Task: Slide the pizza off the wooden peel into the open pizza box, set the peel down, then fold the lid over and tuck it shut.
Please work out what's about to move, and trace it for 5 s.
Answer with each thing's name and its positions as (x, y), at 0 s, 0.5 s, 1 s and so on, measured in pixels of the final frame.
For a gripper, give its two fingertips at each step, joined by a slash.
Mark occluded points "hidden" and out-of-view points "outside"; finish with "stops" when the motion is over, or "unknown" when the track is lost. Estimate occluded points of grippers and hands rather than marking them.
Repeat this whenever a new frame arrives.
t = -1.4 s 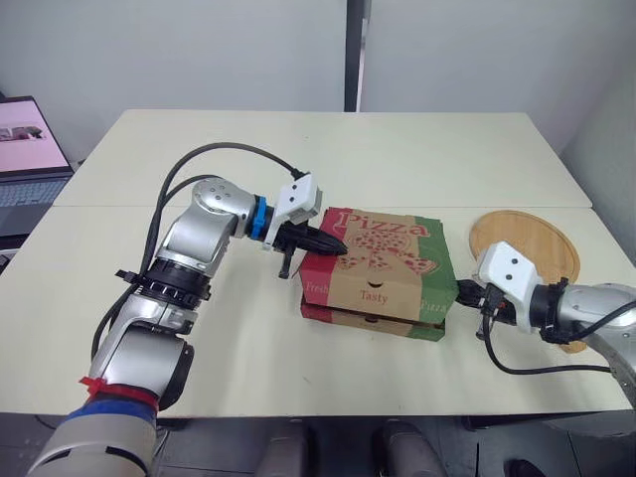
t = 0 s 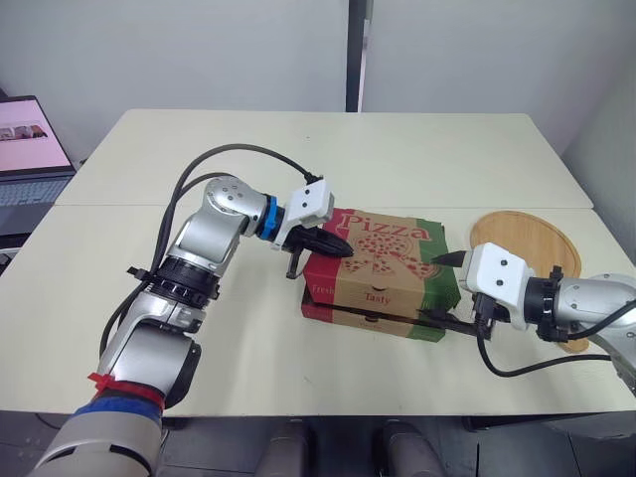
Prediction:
left gripper: (354, 251)/(352, 254) (356, 260)/(354, 264) (359, 269)/(356, 273) (360, 276)/(358, 280) (359, 275)/(357, 279) (357, 274)/(355, 278) (321, 263)/(319, 266) (294, 258)/(292, 262) (310, 270)/(308, 274) (321, 261)/(319, 265) (340, 254)/(338, 258)
right gripper: (417, 311)/(430, 260) (435, 313)/(451, 267) (453, 315)/(471, 275) (461, 316)/(476, 288) (448, 311)/(450, 305) (433, 287)/(434, 283) (392, 274)/(393, 270) (360, 275)/(362, 271) (360, 274)/(362, 270) (360, 273)/(362, 269) (373, 276)/(375, 269)

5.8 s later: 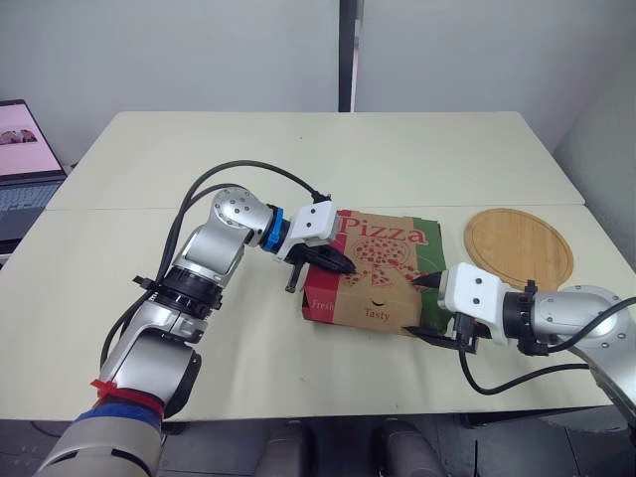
red, brown and green pizza box: (376, 274) (377, 274) (376, 274) (376, 274) (372, 273) (375, 274) (380, 274) (390, 273) (394, 274) stops
left gripper: (356, 268)/(354, 272) (361, 269)/(358, 273) (365, 294)/(362, 299) (364, 293)/(362, 298) (319, 242)/(317, 246) (314, 264)/(311, 269) (317, 276)/(315, 281) (328, 272)/(326, 277) (331, 278)/(329, 282) (328, 283)/(326, 287) (324, 287)/(323, 291)
right gripper: (402, 328)/(410, 281) (402, 310)/(412, 265) (399, 318)/(409, 275) (412, 296)/(430, 254) (373, 283)/(375, 279) (357, 278)/(359, 274) (353, 278)/(355, 275) (354, 277)/(356, 274) (354, 277)/(356, 273) (367, 284)/(369, 280) (384, 292)/(386, 288)

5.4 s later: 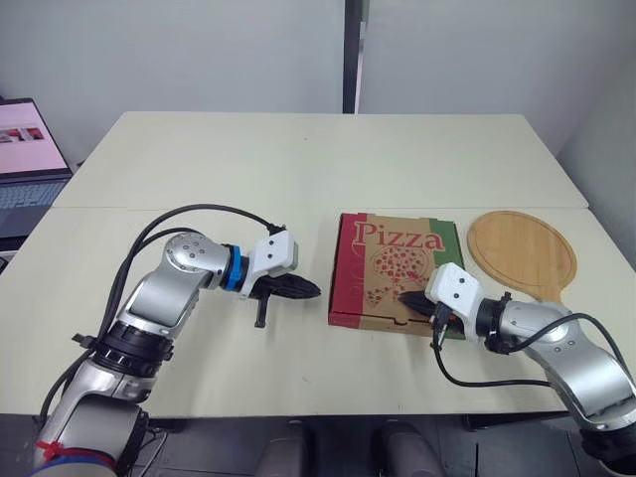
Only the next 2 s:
left gripper: (321, 290)/(320, 294) (328, 299)/(326, 303) (300, 302)/(298, 306) (248, 300)/(247, 303) (207, 298)/(206, 301)
right gripper: (397, 298)/(399, 295) (415, 292)/(417, 289) (461, 289)/(463, 286) (526, 289)/(528, 286) (577, 289)/(579, 286)

